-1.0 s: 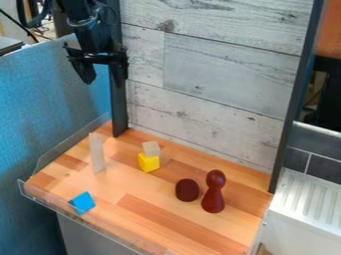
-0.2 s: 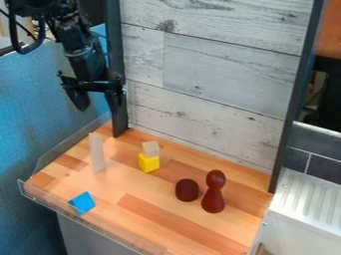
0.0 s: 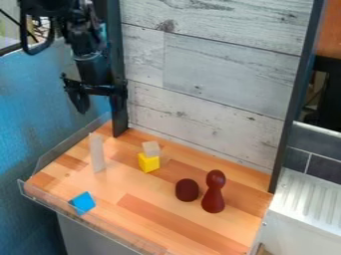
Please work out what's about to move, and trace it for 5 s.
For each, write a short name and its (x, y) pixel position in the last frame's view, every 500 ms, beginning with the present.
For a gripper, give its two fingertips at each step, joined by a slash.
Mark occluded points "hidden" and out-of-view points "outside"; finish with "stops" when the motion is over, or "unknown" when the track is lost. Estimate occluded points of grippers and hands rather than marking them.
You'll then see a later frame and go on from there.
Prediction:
tall plain wooden block: (97, 153) (97, 153) (97, 153) (97, 153) (97, 153) (97, 153) (105, 148) (115, 143) (144, 129) (157, 120) (154, 122)
black robot gripper: (83, 113)/(117, 117) (74, 121)/(108, 121) (70, 129)/(104, 126) (72, 133)/(105, 127) (73, 141)/(105, 135) (76, 145)/(105, 140) (87, 140)/(112, 137) (100, 134)/(121, 131) (131, 119)/(150, 117) (146, 110)/(163, 109) (143, 112)/(161, 111)

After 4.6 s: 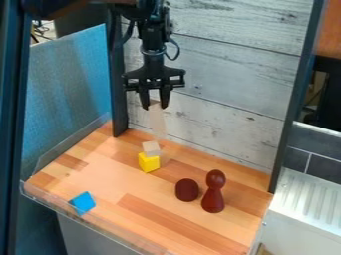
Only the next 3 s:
tall plain wooden block: (157, 120) (154, 123) (150, 126) (147, 129) stops
black robot gripper: (146, 110)/(164, 109) (143, 113)/(160, 111) (139, 115)/(157, 114) (136, 118)/(154, 117) stops

